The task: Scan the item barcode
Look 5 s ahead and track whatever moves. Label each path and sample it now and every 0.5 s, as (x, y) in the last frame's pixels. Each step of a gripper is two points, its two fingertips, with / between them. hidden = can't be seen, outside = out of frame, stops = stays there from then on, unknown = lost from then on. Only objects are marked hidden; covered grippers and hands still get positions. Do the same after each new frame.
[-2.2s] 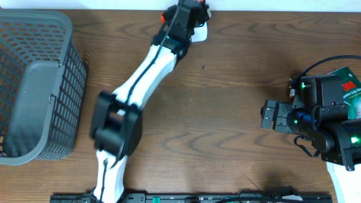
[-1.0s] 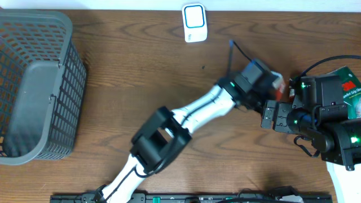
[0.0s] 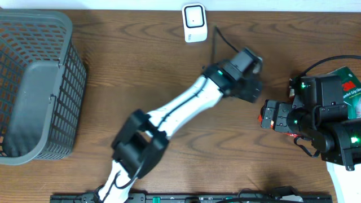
robot's left gripper: (238, 86)/(257, 92) (158, 62)/(180, 64) (143, 60)/(165, 60) (143, 60)/(165, 60) (143, 60)/(165, 60) (143, 60)/(166, 60) (144, 60)/(166, 60) (144, 60)/(166, 60) (144, 60)/(166, 60) (144, 60)/(166, 60) (138, 58)/(161, 59)
robot's right gripper: (263, 111)/(297, 116) (263, 111)/(297, 116) (263, 111)/(297, 116) (264, 111)/(298, 116) (290, 93)/(333, 92) (293, 103)/(337, 103) (281, 112)/(323, 110) (259, 113)/(292, 109) (255, 117)/(286, 114) stops

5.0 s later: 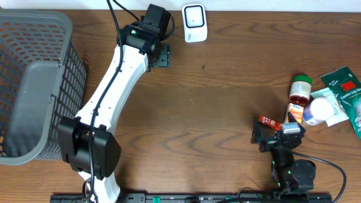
robot's left gripper: (138, 58)/(161, 59) (92, 44)/(119, 38) (28, 103)/(59, 86) (48, 108)/(76, 94) (56, 102)/(80, 90) (58, 111)/(79, 104) (69, 110)/(88, 104) (77, 112)/(94, 105) (89, 120)/(107, 112) (97, 116)/(120, 114) (96, 115)/(120, 114)

